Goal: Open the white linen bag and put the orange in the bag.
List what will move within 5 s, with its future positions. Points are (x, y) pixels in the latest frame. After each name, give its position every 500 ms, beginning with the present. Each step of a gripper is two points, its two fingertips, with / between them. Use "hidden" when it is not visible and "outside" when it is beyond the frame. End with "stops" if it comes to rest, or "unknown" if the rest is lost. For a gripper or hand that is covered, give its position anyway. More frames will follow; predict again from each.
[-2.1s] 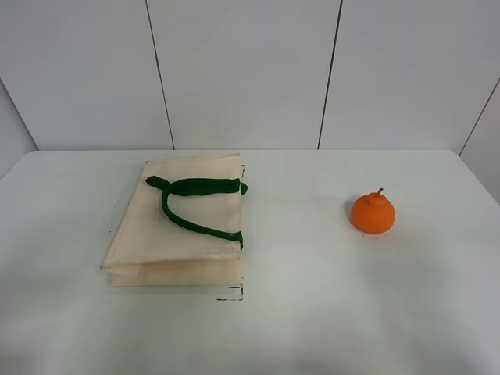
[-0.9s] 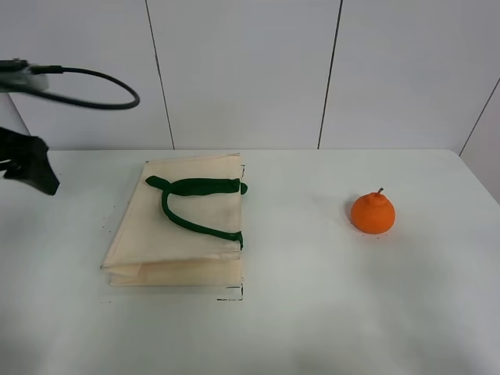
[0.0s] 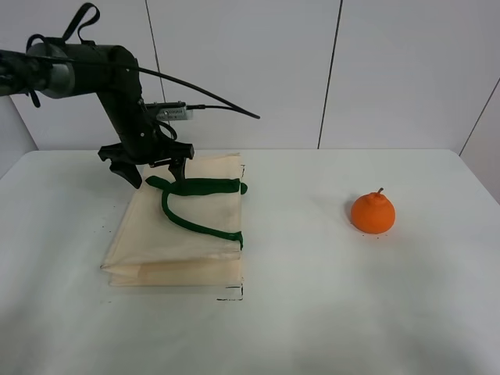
white linen bag with green handles: (181, 222) (181, 222) (181, 222) (182, 212) (182, 203) (184, 197) (188, 197) (192, 196) stops
orange with stem: (373, 213) (373, 213) (373, 213) (373, 213) (373, 213) (373, 213) (373, 213) (373, 213) (374, 214) (379, 195) (392, 142)
left gripper: (138, 188)/(181, 184) (150, 216)/(190, 215) (167, 220)/(171, 220) (160, 157)/(165, 156) (153, 93)/(158, 92) (149, 57)/(155, 56) stops
right gripper: outside outside outside outside outside outside outside (361, 191)/(407, 186) (367, 210)/(398, 201) (375, 204)/(398, 191) (386, 152)/(412, 137)

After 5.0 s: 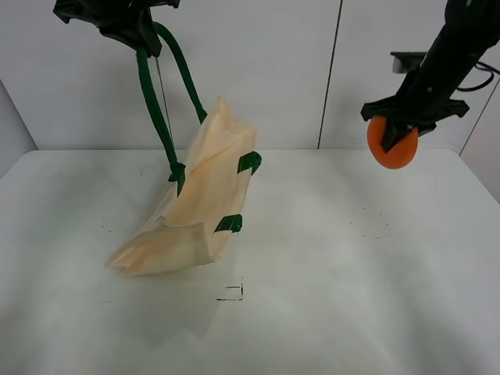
white linen bag with green handles: (192, 196) (192, 196) (194, 197) (200, 200) stops
orange with stem: (392, 142) (285, 131) (222, 169) (204, 209) (192, 214) stops
right gripper: (386, 152)/(412, 137) (278, 141)/(304, 125) (216, 170)/(247, 157) (203, 177)/(246, 173) (243, 172)/(287, 158) (320, 156)/(364, 148) (360, 155)/(406, 151) (412, 184)/(473, 180) (479, 291)/(497, 286) outside outside

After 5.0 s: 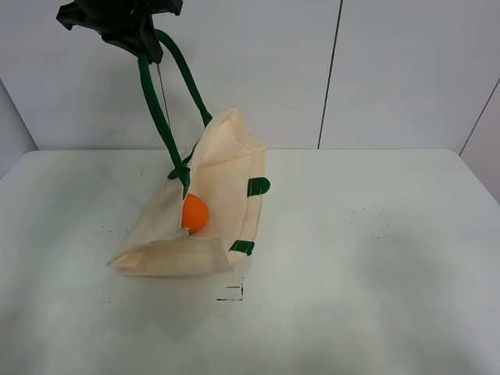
white linen bag with green handles: (200, 202) (199, 216) (199, 227) (198, 224) (196, 222) stops
left gripper: (153, 64)/(159, 63) (174, 106)/(180, 105) (191, 176)/(210, 174) (166, 175)/(193, 172) (141, 174)/(176, 170) (114, 173)/(157, 169) (81, 173)/(127, 168) (48, 173)/(97, 168) (14, 208)/(42, 202) outside outside

